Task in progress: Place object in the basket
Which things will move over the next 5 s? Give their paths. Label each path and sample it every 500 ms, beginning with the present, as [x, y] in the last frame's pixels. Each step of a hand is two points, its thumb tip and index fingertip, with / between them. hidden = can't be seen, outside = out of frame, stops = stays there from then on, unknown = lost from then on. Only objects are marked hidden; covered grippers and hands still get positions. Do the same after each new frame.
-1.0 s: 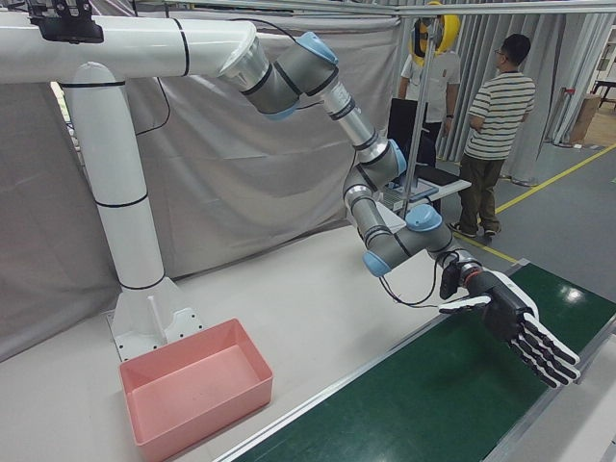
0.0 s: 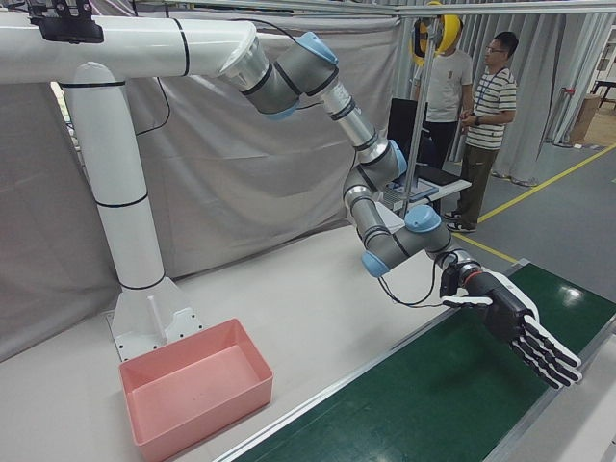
orange drink bottle with yellow cap: hidden hidden hidden hidden hidden hidden hidden hidden [334, 457] [361, 437] [388, 416]
five-fingered robot hand: [443, 300]/[580, 363] [444, 302]/[581, 364] [445, 304]/[581, 364] [446, 305]/[582, 364] [446, 304]/[585, 362] [442, 308]/[581, 365] [433, 316]/[567, 376] [423, 325]/[559, 388] [414, 334]/[552, 399] [403, 336]/[538, 405] [393, 338]/[524, 412]

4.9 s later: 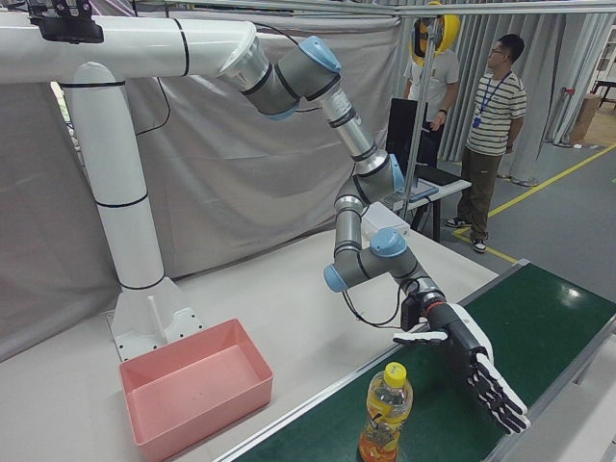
orange drink bottle with yellow cap: [385, 419] [411, 398] [435, 378] [436, 360] [426, 336] [396, 311] [362, 296] [307, 305] [252, 315] [201, 327] [203, 358]
five-fingered robot hand: [394, 338]/[526, 411] [390, 341]/[515, 417] [388, 345]/[502, 420] [409, 346]/[464, 369] [411, 334]/[428, 324] [378, 306]/[392, 297] [337, 286]/[349, 280] [280, 288]/[289, 293] [222, 290]/[229, 307] [169, 291]/[173, 321] [166, 288]/[159, 333]

